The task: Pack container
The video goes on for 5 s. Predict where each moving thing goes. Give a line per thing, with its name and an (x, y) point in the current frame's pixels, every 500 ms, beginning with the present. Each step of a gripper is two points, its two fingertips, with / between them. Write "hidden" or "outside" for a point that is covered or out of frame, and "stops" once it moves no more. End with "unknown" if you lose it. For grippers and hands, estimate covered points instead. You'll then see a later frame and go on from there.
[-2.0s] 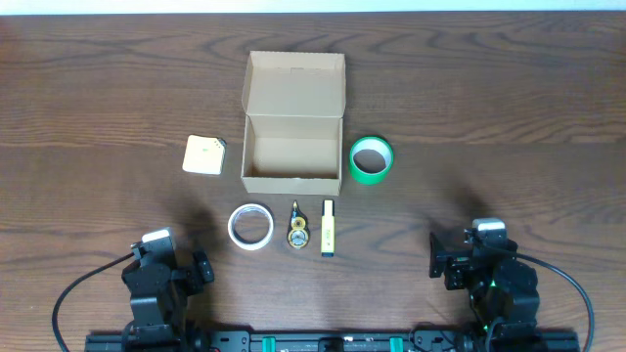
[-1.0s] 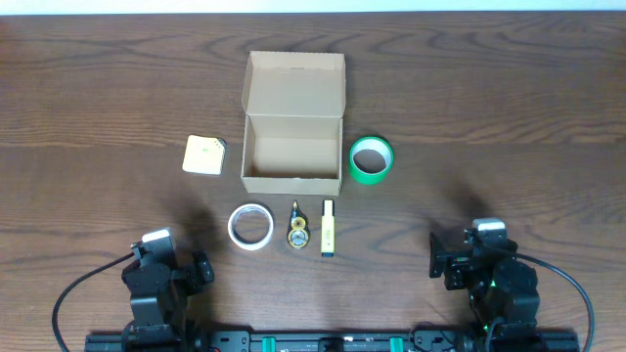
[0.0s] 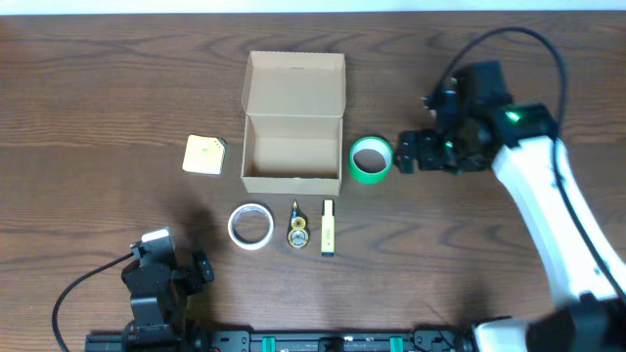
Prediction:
green tape roll: (371, 160) (371, 160) (371, 160) (375, 160) (355, 157) (329, 152) (316, 152) (312, 153) stops
robot's right gripper: (391, 158)/(438, 158) (378, 155)/(423, 157) (375, 150)/(417, 154) (392, 164)/(394, 164) (361, 118)/(362, 118) (329, 134)/(330, 133) (321, 139)/(322, 138) (309, 142)/(322, 126) (293, 132)/(332, 103) (341, 184)/(392, 171) (322, 235)/(369, 241)

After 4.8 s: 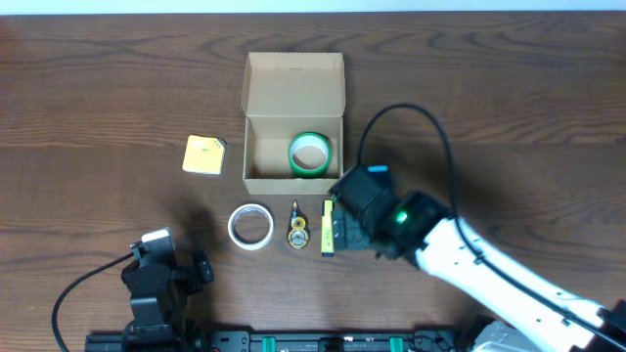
yellow highlighter: (328, 228) (328, 228) hidden hidden hidden (330, 160) hidden hidden hidden hidden (319, 154)
robot's right gripper: (339, 231)/(388, 228) (317, 229)/(361, 242) (316, 231)/(353, 243) (331, 235)/(345, 239) (352, 250)/(361, 253) (340, 219)/(349, 220) (317, 152)/(326, 149) (316, 154)/(325, 151) (310, 159)/(331, 151) (306, 141)/(329, 133) (333, 242)/(357, 238)

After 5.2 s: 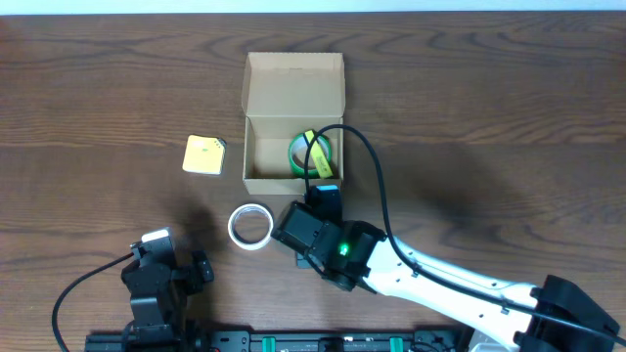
correction tape dispenser: hidden hidden (297, 227) (297, 227) (292, 226) hidden (269, 216) hidden hidden hidden (304, 161)
robot's right gripper: (300, 240)/(328, 238) (284, 232)/(321, 235) (282, 232)/(318, 236) (285, 232)/(309, 236) (281, 239)/(300, 242) (269, 247)/(288, 247) (261, 179)/(282, 175) (301, 159)/(320, 156) (298, 160)/(323, 155) (279, 157)/(325, 140) (341, 209)/(387, 182)

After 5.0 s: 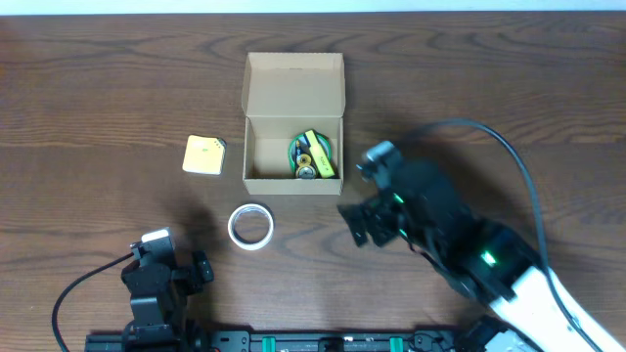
robot's left gripper: (147, 254)/(195, 243) (147, 254)/(195, 243) (147, 254)/(195, 243) (147, 254)/(195, 243) (147, 254)/(195, 243) (147, 243)/(197, 234) (148, 140)/(199, 135) (157, 135)/(202, 130) (172, 145)/(213, 144) (193, 149)/(231, 154) (196, 155)/(227, 160)
robot's right gripper: (341, 209)/(387, 182) (379, 242)/(425, 220) (425, 246)/(474, 240) (436, 240)/(486, 237) stops

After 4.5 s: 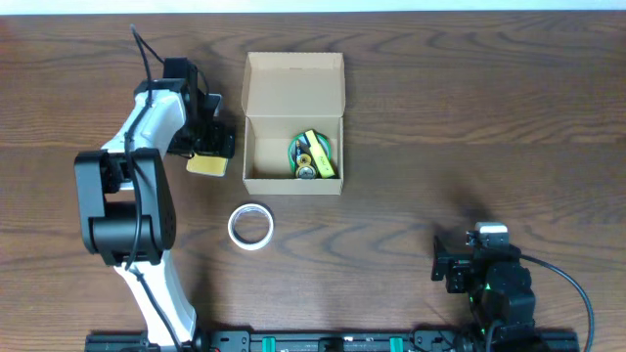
yellow sticky note pad: (208, 157) (205, 146) (202, 135) (205, 127) (233, 134) (261, 140) (282, 146) (272, 152) (266, 155) stops
robot's left gripper: (193, 149)/(231, 154) (196, 155)/(227, 160) (195, 148)/(226, 152) (181, 120)/(213, 124) (228, 95)/(259, 105) (275, 123)/(304, 135) (263, 151)/(293, 159) (256, 137)/(296, 147) (227, 134)/(278, 140) (217, 219)/(258, 198) (224, 260)/(247, 221)

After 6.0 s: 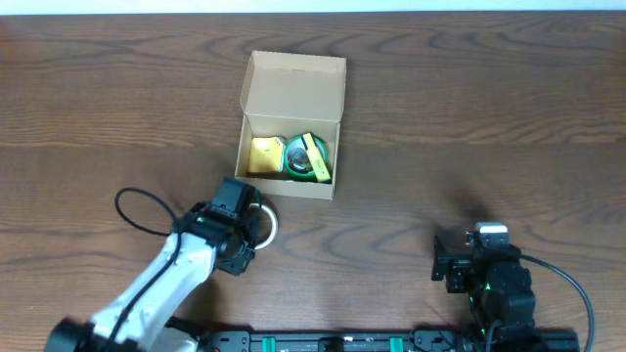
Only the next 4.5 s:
white tape roll: (254, 227) (254, 188) (264, 129) (276, 140) (270, 156) (263, 157) stops
robot's left gripper: (249, 245)/(249, 244) (241, 196)/(242, 196) (244, 138)/(245, 137) (258, 147)/(259, 147) (249, 155)/(273, 149) (244, 140)/(286, 128) (211, 97)/(261, 79) (182, 106)/(237, 87) (168, 111)/(223, 90) (168, 92)/(191, 76)
robot's right gripper: (437, 239)/(487, 237) (437, 239)/(487, 237) (437, 239)/(487, 237) (437, 239)/(487, 237) (437, 239)/(487, 237) (437, 239)/(487, 237) (437, 239)/(487, 237) (437, 239)/(487, 237) (436, 222)/(488, 218) (390, 135)/(430, 129)

